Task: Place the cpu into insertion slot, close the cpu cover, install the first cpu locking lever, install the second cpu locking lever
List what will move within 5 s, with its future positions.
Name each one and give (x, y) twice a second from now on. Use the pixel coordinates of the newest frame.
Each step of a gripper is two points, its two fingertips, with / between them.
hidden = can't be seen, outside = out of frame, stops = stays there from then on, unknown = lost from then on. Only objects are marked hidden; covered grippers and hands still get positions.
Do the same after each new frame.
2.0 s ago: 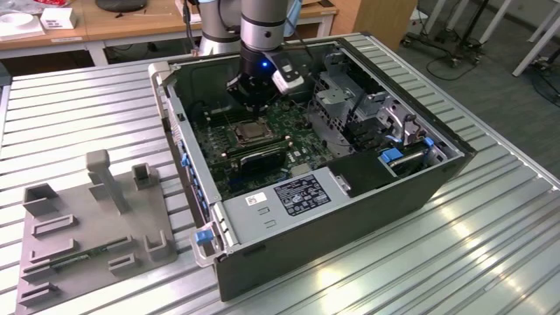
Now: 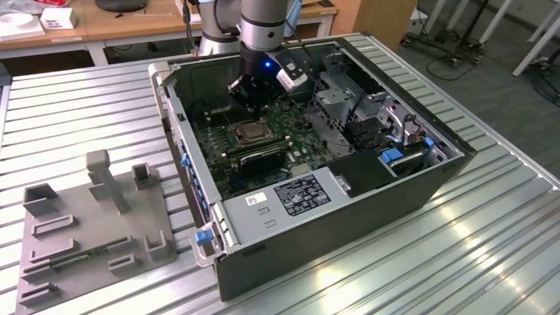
gripper: (257, 120)/(257, 120) (257, 120)/(257, 120) (257, 120)/(257, 120) (257, 119)/(257, 119) (258, 119)/(258, 119) (255, 120)/(255, 120) (251, 121)/(251, 121) (249, 123)/(249, 123) (247, 125)/(247, 125) (245, 127)/(245, 127) (243, 129)/(243, 129)

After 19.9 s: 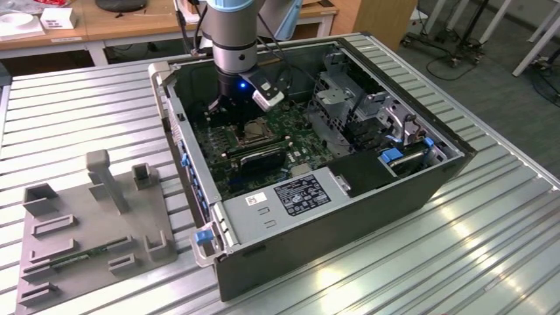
gripper: (242, 137)/(242, 137) (242, 135)/(242, 135) (242, 134)/(242, 134) (242, 132)/(242, 132) (242, 129)/(242, 129) (242, 126)/(242, 126) (242, 124)/(242, 124) (242, 124)/(242, 124) (245, 123)/(245, 123) (250, 122)/(250, 122) (254, 121)/(254, 121)

